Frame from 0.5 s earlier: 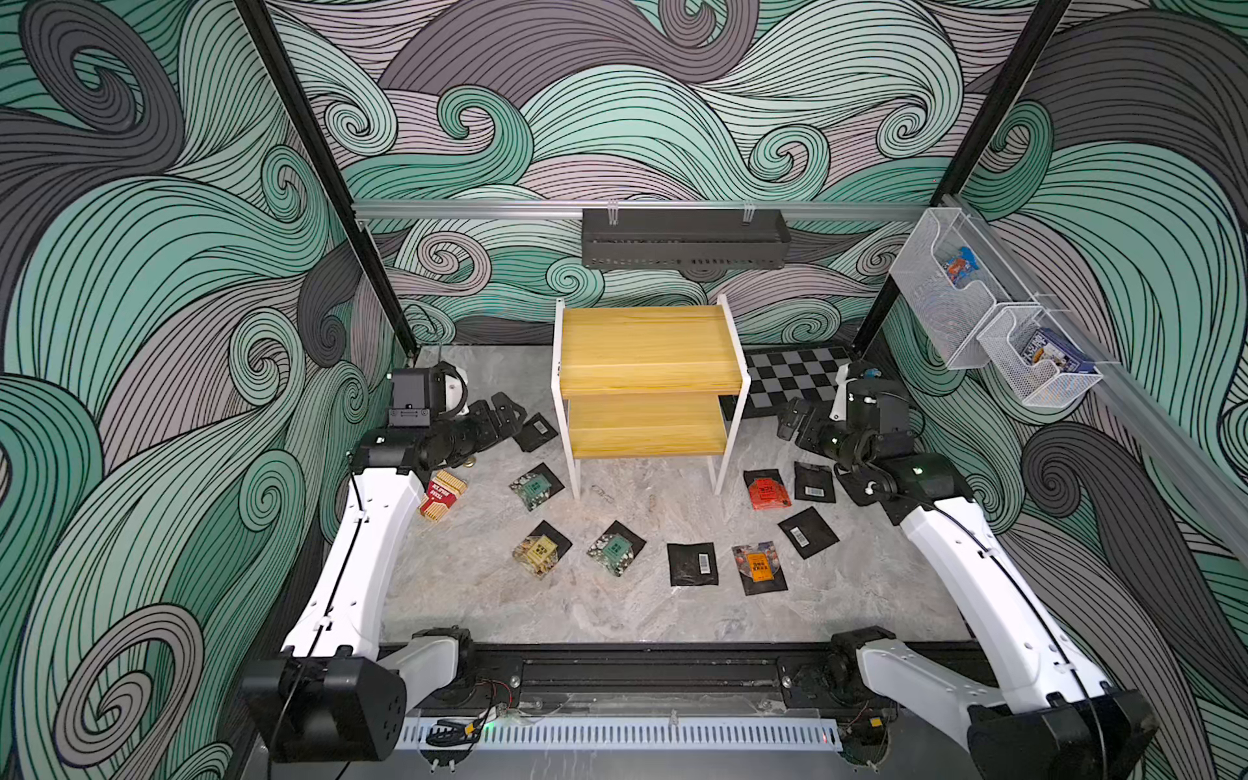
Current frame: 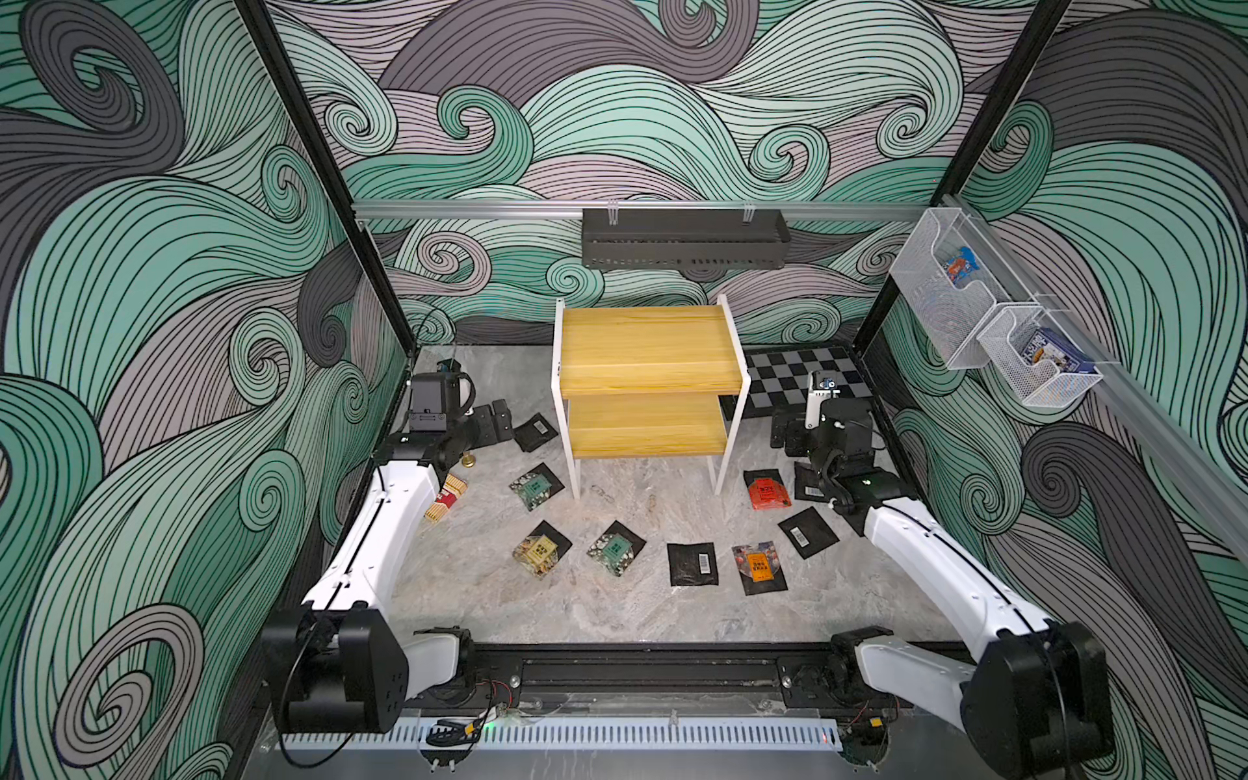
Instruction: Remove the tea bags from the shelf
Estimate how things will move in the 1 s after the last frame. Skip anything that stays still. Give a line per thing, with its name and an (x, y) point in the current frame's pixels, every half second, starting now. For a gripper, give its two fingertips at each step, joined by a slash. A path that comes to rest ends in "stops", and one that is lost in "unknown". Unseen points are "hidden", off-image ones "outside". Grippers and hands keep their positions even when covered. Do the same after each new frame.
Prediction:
robot's left gripper: (459, 425)/(506, 415) (467, 459)/(511, 457) (472, 446)/(516, 445)
robot's right gripper: (779, 412)/(831, 412) (781, 449)/(830, 450) (765, 445)/(811, 442)

